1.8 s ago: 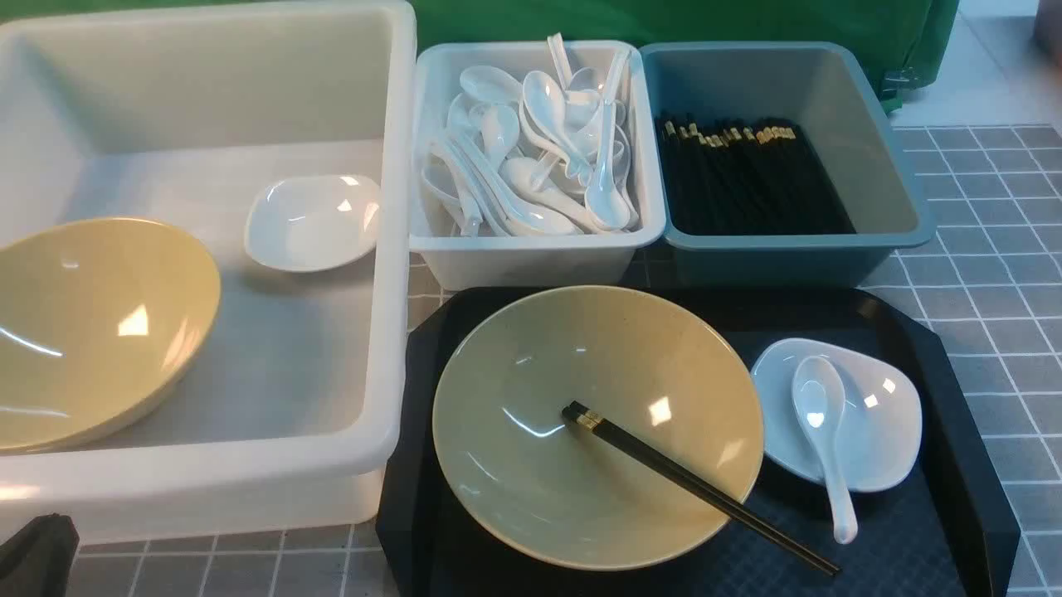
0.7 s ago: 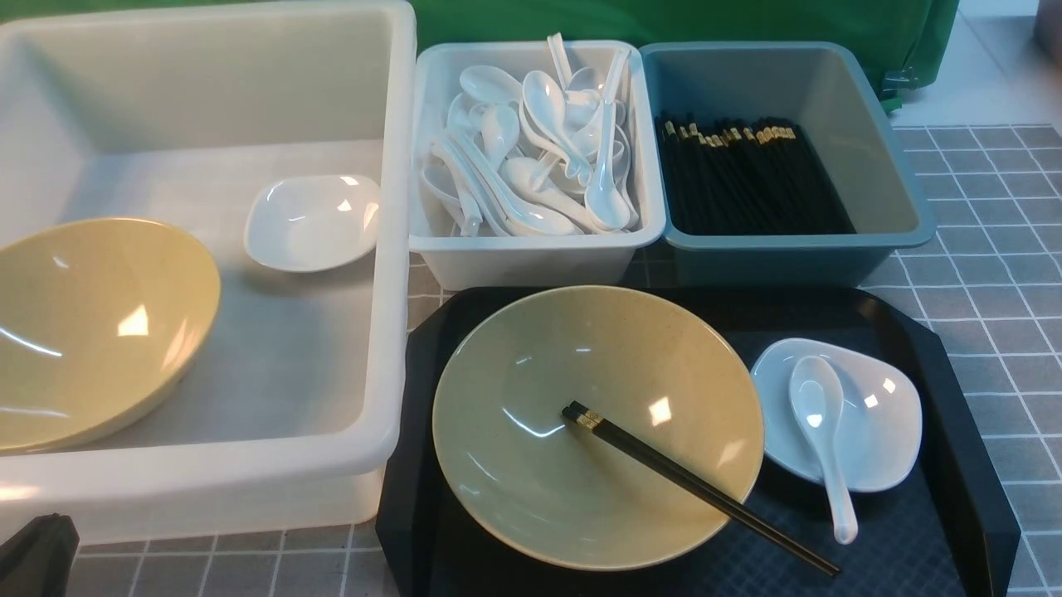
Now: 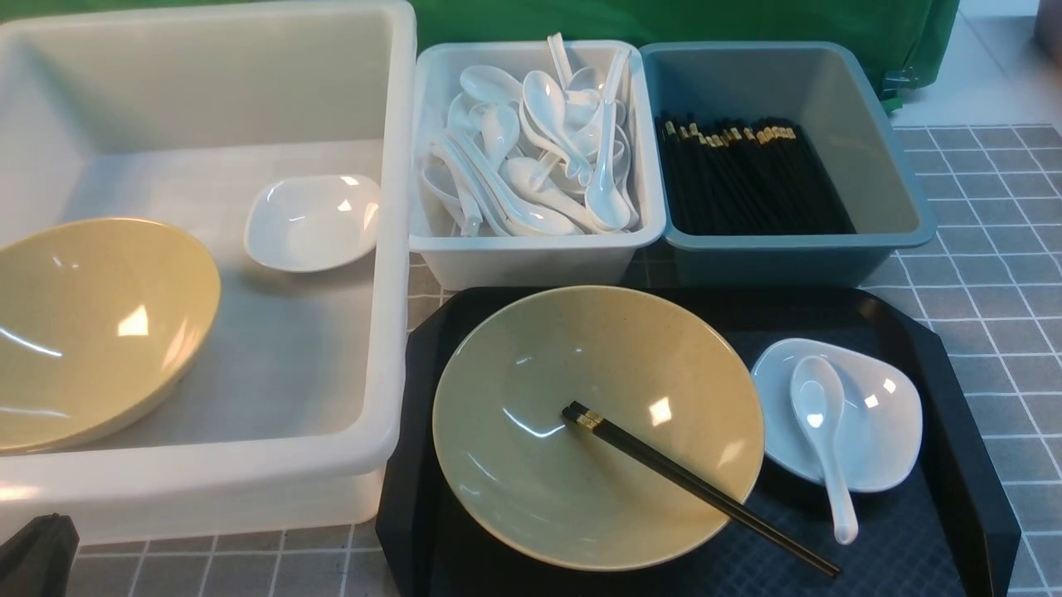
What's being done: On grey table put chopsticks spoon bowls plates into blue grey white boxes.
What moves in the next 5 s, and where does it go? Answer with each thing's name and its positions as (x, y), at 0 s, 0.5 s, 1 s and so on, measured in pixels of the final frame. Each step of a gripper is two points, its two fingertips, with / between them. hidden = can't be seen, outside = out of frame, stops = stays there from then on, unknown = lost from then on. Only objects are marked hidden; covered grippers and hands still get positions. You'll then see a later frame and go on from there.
white soup spoon: (825, 436) (825, 436) (825, 436) (825, 436) (825, 436) (825, 436) (825, 436) (825, 436) (828, 458) (773, 268) (719, 78)
robot's left gripper: (64, 532)/(64, 532) (66, 532)/(66, 532) (119, 485)/(119, 485) (112, 440)/(112, 440) (65, 420)/(65, 420) (321, 387)/(321, 387) (519, 403)/(519, 403) (524, 404)/(524, 404) (525, 398)/(525, 398) (424, 320)/(424, 320) (306, 238)/(306, 238)
robot's right gripper: outside outside outside outside outside (960, 424)/(965, 421) (844, 414)/(895, 388) (800, 444)/(860, 424) (789, 456)/(846, 442) (817, 375)/(852, 361) (661, 63)/(696, 51)

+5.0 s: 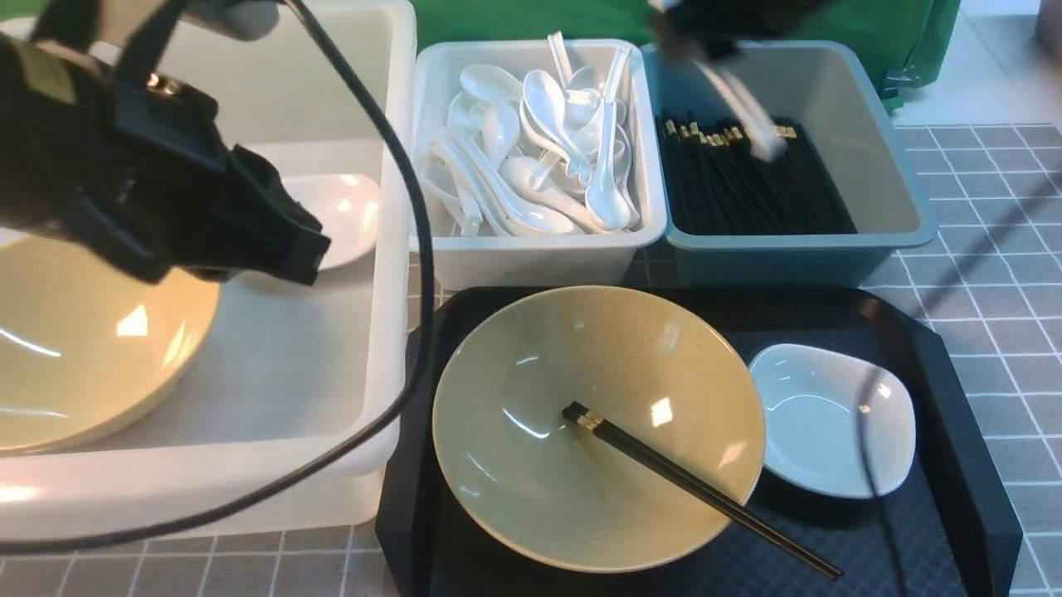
white soup spoon: (719, 78) (577, 95) (577, 124) stops
pair of black chopsticks: (700, 489) (700, 489) (700, 489) (700, 489) (700, 489) (704, 476) (737, 401) (836, 186) (803, 127) (777, 151) (777, 179)
robot's left gripper: (306, 238)/(306, 238) (270, 343)/(270, 343) (342, 258)/(342, 258) (365, 312)/(365, 312) (336, 445)/(336, 445) (340, 431)/(340, 431) (343, 417)/(343, 417) (439, 145)/(439, 145) (520, 50)/(520, 50) (522, 111)/(523, 111) (482, 159)/(508, 175)
robot's right gripper: (661, 63)/(696, 51) (537, 55)/(591, 40) (589, 26)/(648, 1) (671, 401)/(713, 353) (647, 493)/(679, 439) (648, 477)/(664, 451) (650, 425)/(661, 407) (786, 140)/(806, 129) (765, 25)/(783, 24) (764, 137)/(802, 135) (827, 106)/(890, 77)

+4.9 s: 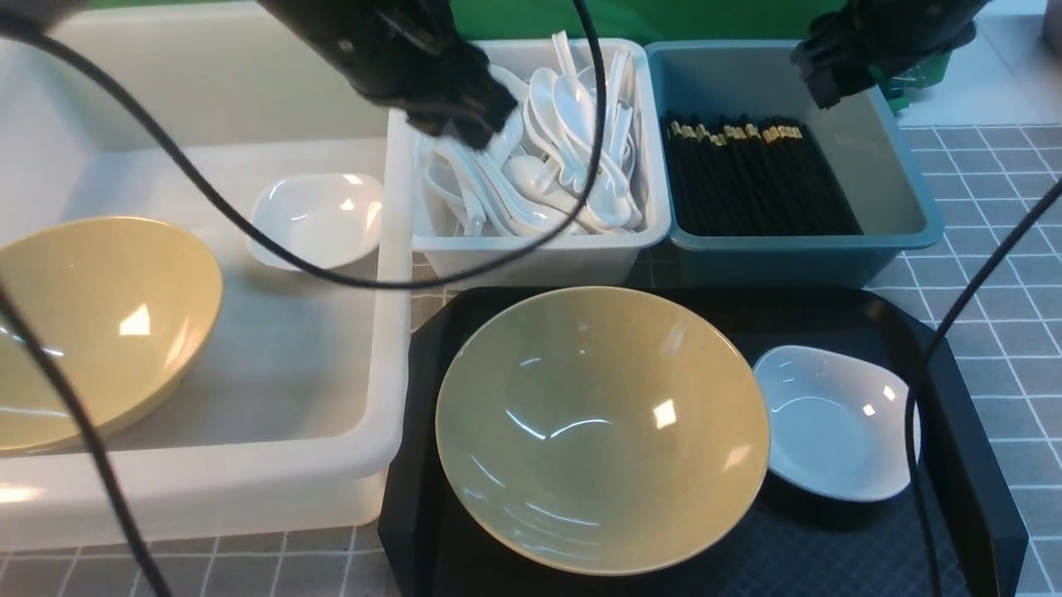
large beige bowl: (602, 431) (602, 431) (537, 355) (398, 191) (197, 205) (77, 271) (84, 293) (90, 310) stops
small white dish: (836, 423) (836, 423) (834, 422) (828, 422) (826, 421) (826, 421) (826, 421) (826, 422) (825, 423) (825, 423) (739, 288)
robot's left gripper: (475, 134)/(495, 146) (522, 279)/(567, 320) (545, 346)/(556, 354) (425, 106)/(427, 107) outside outside outside (322, 177)/(332, 181) (734, 332)/(747, 344) (750, 354)/(805, 393) (782, 352)/(787, 355)
robot's right gripper: (821, 102)/(884, 76) (845, 101)/(911, 62) (875, 89)/(943, 48) (768, 100)/(772, 96) (566, 277)/(568, 270) (565, 277)/(568, 269) (565, 278)/(568, 269) (740, 186)/(745, 178) outside outside outside

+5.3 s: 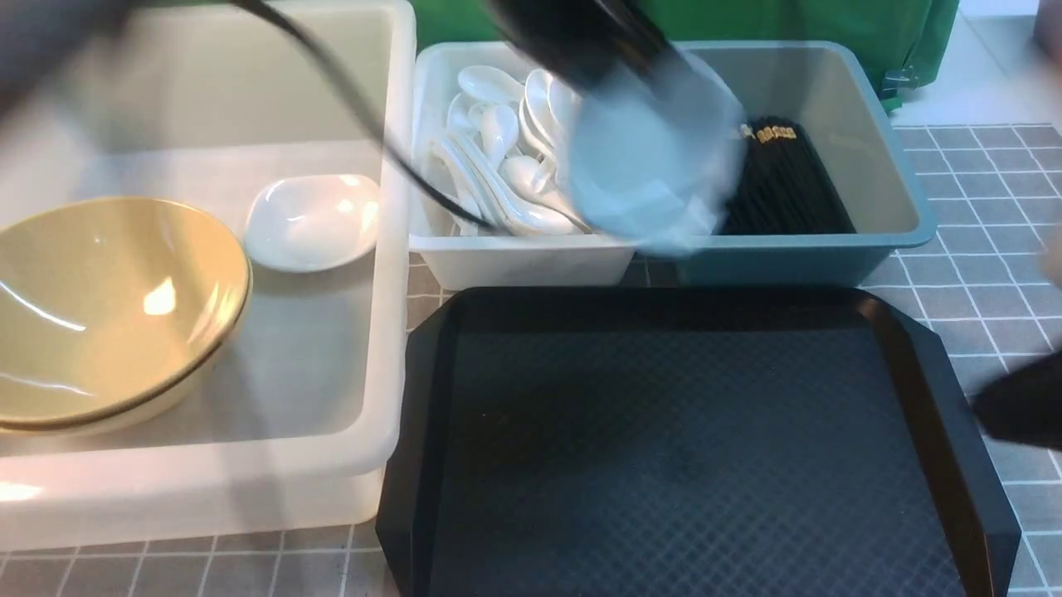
small white dish: (652, 153) (280, 93) (292, 169) (314, 219) stops
robot's left gripper: (610, 84)/(611, 85) (169, 51)/(170, 51) (251, 149)/(253, 149) (235, 177)/(284, 195) (170, 20)/(225, 33) (117, 19)/(117, 19) (56, 371)/(56, 371) outside stops
robot's right gripper: (1002, 425)/(1007, 418) (709, 329)/(713, 322) (660, 290)/(664, 284) (658, 261)/(662, 255) (668, 267)/(672, 260) (809, 202)/(815, 193) (963, 255)/(974, 240) (1011, 235)/(1023, 220) (1010, 236)/(1024, 218) outside outside

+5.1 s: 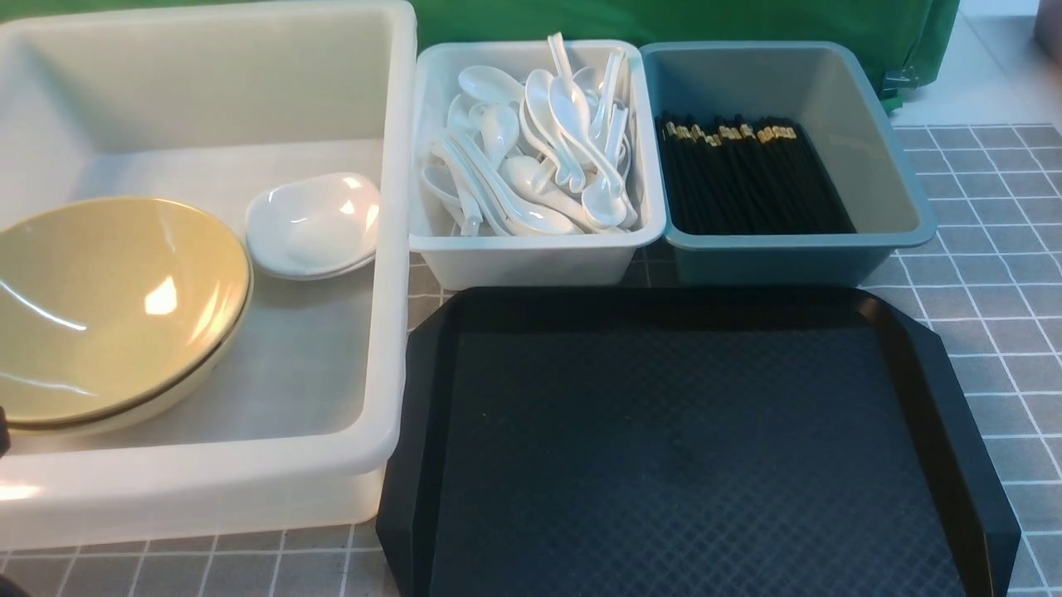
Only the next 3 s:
robot's left gripper: outside outside outside outside (89, 534)/(89, 534) stops

